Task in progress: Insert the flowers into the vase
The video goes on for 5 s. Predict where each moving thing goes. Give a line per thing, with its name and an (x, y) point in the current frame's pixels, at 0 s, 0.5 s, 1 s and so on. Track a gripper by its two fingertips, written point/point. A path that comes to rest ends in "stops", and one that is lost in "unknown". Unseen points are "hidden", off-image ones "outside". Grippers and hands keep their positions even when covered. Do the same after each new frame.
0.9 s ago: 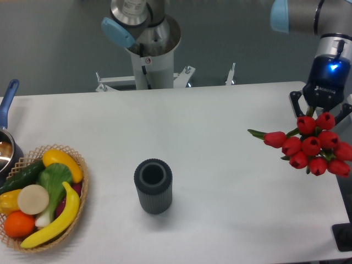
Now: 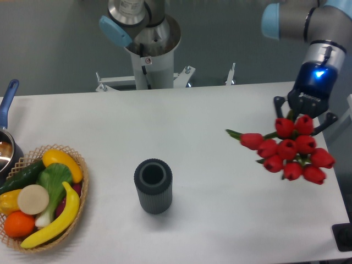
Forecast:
red tulip bouquet: (288, 148) (232, 135) (176, 115) (146, 112) (139, 119) (138, 129) (140, 140) (145, 152) (147, 159) (146, 165) (145, 166)
gripper: (297, 149)/(285, 145) (247, 154)/(237, 148) (187, 138)/(178, 131) (152, 136)/(144, 128) (146, 139)/(139, 131) (146, 147)/(139, 138) (147, 154)/(140, 145) (151, 163)/(144, 155) (152, 168)/(146, 160) (151, 172)/(145, 163) (152, 176)/(145, 167)

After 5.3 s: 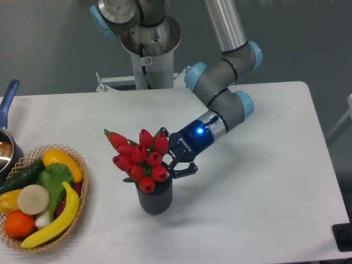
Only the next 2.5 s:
red tulip bouquet: (145, 167) (145, 163) (145, 159) stops
gripper: (156, 179)/(144, 164) (161, 181)/(144, 161) (181, 171)/(156, 146) (203, 155)/(175, 135) (225, 147)/(194, 129) (316, 117)/(279, 111)

